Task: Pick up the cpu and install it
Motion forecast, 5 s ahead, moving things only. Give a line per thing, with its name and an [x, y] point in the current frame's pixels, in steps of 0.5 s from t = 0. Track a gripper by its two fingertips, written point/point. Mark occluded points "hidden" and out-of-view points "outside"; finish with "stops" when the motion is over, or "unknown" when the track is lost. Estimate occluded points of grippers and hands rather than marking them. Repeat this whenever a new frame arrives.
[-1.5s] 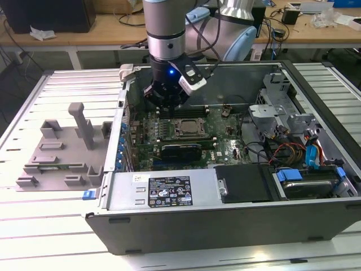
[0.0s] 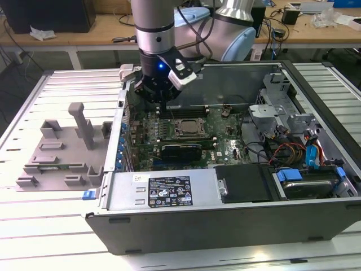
metal CPU socket lever with hooked end: [171, 113] [171, 112] [171, 112] [172, 111] [178, 112] [186, 114] stops
gripper: [164, 111]/[164, 111] [163, 106]/[163, 106] [164, 103]/[164, 103] [168, 103]/[168, 103] [173, 103]/[172, 104] [174, 104]/[173, 104] [174, 104]/[174, 104] [174, 104]/[174, 104] [175, 105]/[175, 105] [179, 106]/[179, 106] [182, 108]/[182, 108]

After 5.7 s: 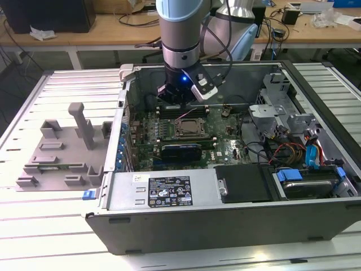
gripper: [184, 110]/[183, 110] [184, 111]/[184, 111] [187, 111]/[187, 111] [187, 112]/[187, 112] [189, 112]/[189, 112] [190, 112]/[189, 113] [189, 112]/[189, 112] [190, 113]/[189, 113] stops

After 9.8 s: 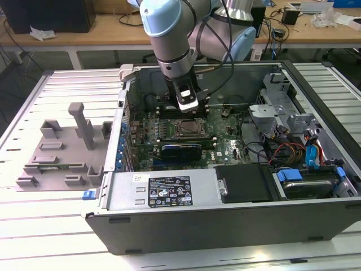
gripper: [193, 117]/[193, 117] [193, 115]/[193, 115] [193, 112]/[193, 112] [193, 114]/[193, 114] [193, 118]/[192, 118] [192, 118]/[192, 118] [188, 119]/[188, 119] [188, 120]/[188, 119] [188, 121]/[188, 120] [188, 122]/[188, 122] [188, 125]/[188, 125]

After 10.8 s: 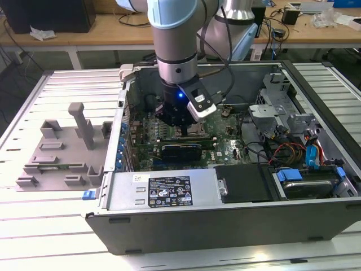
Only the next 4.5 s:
gripper: [185, 134]/[185, 134] [184, 136]/[184, 136] [181, 137]/[181, 137] [179, 138]/[178, 138] stops

